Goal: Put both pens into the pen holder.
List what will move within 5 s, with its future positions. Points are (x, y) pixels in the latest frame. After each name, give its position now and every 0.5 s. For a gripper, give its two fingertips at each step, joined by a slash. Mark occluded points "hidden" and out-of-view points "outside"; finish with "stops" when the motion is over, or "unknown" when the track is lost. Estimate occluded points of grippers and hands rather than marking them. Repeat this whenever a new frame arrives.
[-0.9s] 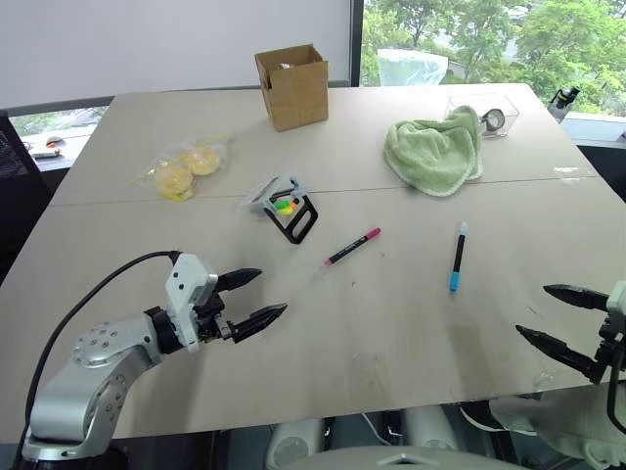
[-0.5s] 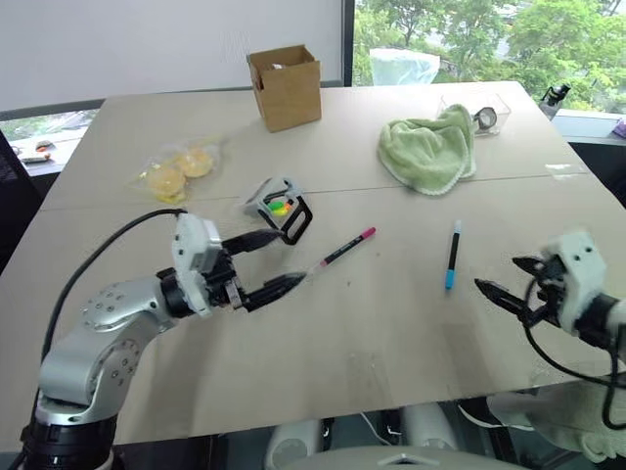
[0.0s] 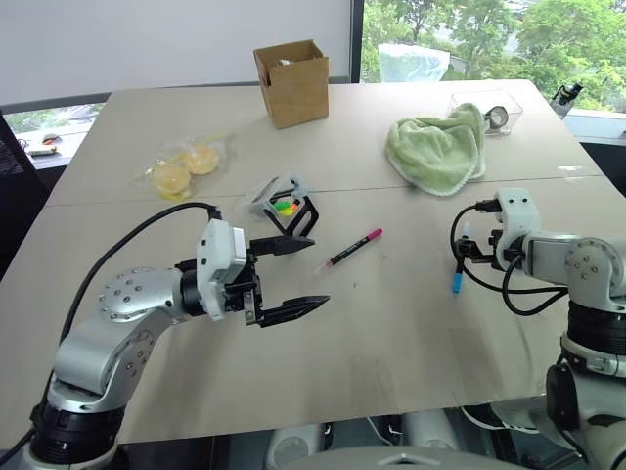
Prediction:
black pen with blue cap: (458, 257) (459, 267) (416, 256) (392, 244) (341, 216) (296, 190) (293, 192) stops
black pen with pink cap: (348, 251) (348, 251) (348, 251) (348, 251) (348, 251) (348, 251) (348, 251) (348, 251) (343, 256) (335, 266) (327, 275)
left gripper: (316, 242)/(330, 298) (333, 228)/(357, 258) (387, 220)/(398, 226) (391, 216)/(397, 220) (351, 189)/(357, 197) (316, 164)/(322, 175) (331, 200)/(345, 214) (345, 235)/(368, 254) (344, 249)/(364, 270) (339, 259)/(356, 279) (335, 268)/(347, 287)
right gripper: (460, 242)/(456, 257) (454, 254)/(452, 261) (408, 241)/(406, 247) (402, 237)/(386, 255) (425, 230)/(403, 267) (446, 220)/(423, 273) (453, 223)/(425, 274) (459, 226)/(428, 275) (466, 238)/(432, 288) (468, 255)/(436, 307) (469, 272)/(439, 327)

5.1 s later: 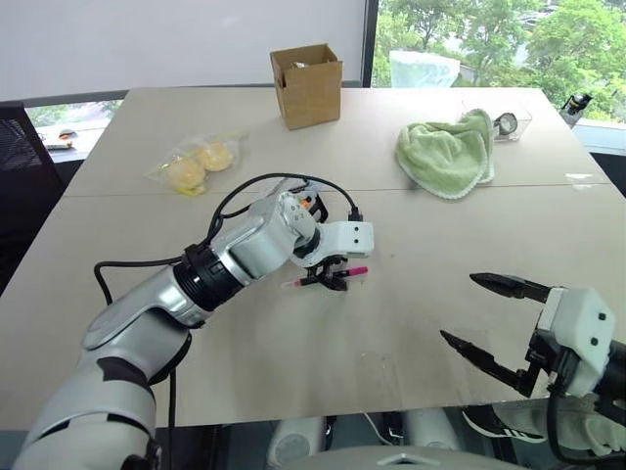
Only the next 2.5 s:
black pen with pink cap: (326, 277) (331, 234) (339, 180) (334, 121) (323, 147) (312, 173)
left gripper: (334, 270)/(345, 289) (341, 222)/(349, 231) (345, 160)/(352, 166) (335, 96)/(341, 99) (330, 126)/(336, 131) (325, 156)/(330, 164)
right gripper: (469, 275)/(440, 331) (465, 266)/(437, 320) (459, 256)/(432, 311) (455, 246)/(429, 300) (458, 230)/(430, 285) (461, 215)/(430, 270)

